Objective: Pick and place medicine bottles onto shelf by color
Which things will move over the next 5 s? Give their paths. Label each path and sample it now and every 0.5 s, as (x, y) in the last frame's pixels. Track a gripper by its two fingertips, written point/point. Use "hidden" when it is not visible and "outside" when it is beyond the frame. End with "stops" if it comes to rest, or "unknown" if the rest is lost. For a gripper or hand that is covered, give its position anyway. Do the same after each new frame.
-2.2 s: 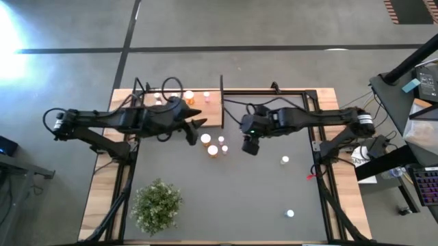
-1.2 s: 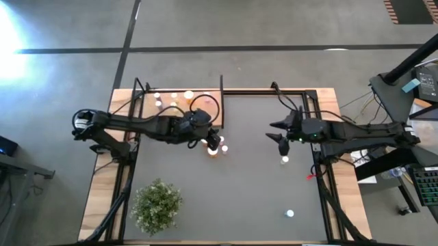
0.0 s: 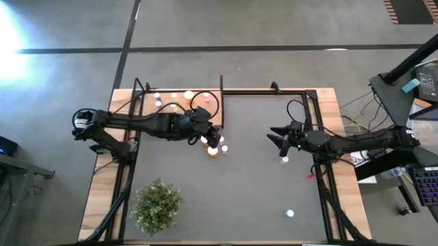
robot's left gripper: (213, 123)/(219, 128) (211, 127)/(218, 130) (208, 133)/(214, 137) (202, 135)/(208, 139) (198, 132)/(207, 138) (201, 133)/(211, 140) (202, 135)/(210, 141) (202, 132)/(210, 137) (201, 126)/(206, 131) (197, 127)/(206, 135) (199, 130)/(208, 137)

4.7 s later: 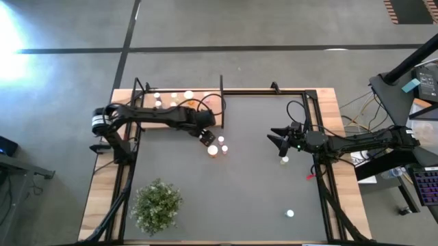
orange bottle with white cap: (203, 137) (203, 137) (203, 137) (200, 124) (194, 109) (192, 108) (189, 106) (189, 106) (189, 106) hidden (189, 106)
robot's left gripper: (198, 129)/(207, 136) (199, 130)/(207, 137) (201, 131)/(207, 136) (199, 122)/(204, 128) (192, 110)/(197, 115) (188, 104)/(195, 109) (186, 102)/(193, 106) (186, 102)/(193, 106) (185, 98)/(194, 104) (194, 97)/(201, 104) (210, 118)/(213, 128)

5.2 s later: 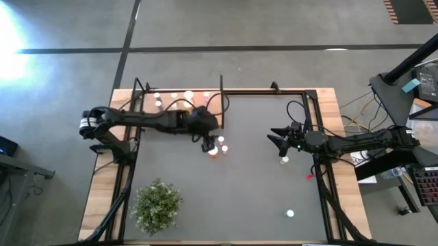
pink bottle with white cap: (221, 141) (221, 141) (221, 141) (221, 141) (221, 141) (221, 141) (221, 141) (220, 139) (215, 124) (209, 111) (205, 105)
robot's left gripper: (215, 124)/(218, 135) (219, 130)/(222, 140) (219, 133)/(222, 143) (218, 134)/(221, 143) (217, 133)/(221, 142) (219, 135)/(223, 144) (220, 135)/(223, 142) (221, 136)/(222, 141) (214, 125)/(216, 129) (205, 102)/(208, 106) (204, 102)/(207, 105)

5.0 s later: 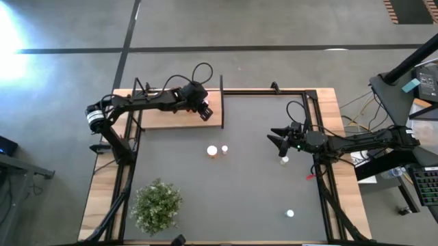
robot's left gripper: (204, 102)/(207, 105) (204, 103)/(207, 106) (205, 102)/(208, 105) (204, 101)/(208, 105) (205, 97)/(210, 102) (209, 101)/(213, 107) (213, 128)/(216, 135) (211, 139)/(213, 151) (211, 144)/(214, 156) stops

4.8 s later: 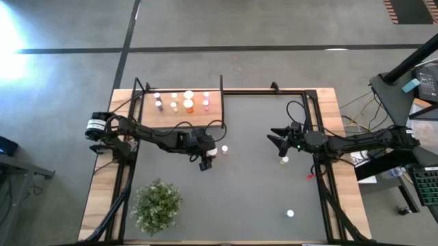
orange bottle with white cap: (213, 152) (213, 152) (209, 144) (209, 144) (209, 144) (209, 144) (207, 140) (196, 125) (189, 117) stops
robot's left gripper: (213, 145)/(216, 156) (214, 146)/(216, 154) (203, 128)/(207, 136) (206, 132)/(210, 144) (209, 135)/(212, 147) (210, 137)/(213, 146) (211, 136)/(213, 143) (195, 117)/(200, 124) (186, 112)/(193, 118) stops

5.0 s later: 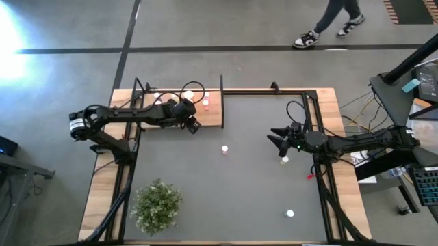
pink bottle with white cap: (224, 150) (224, 150) (224, 150) (224, 150) (224, 150) (224, 150) (224, 150) (224, 150) (223, 147) (209, 121) (207, 118)
robot's left gripper: (187, 112)/(194, 118) (187, 111)/(195, 117) (191, 105)/(198, 113) (212, 120)/(216, 131) (222, 138)/(224, 149) (225, 142)/(227, 153) (225, 144)/(227, 153) (226, 146)/(227, 151) (225, 143)/(225, 148) (210, 118)/(212, 122) (207, 113)/(210, 117)

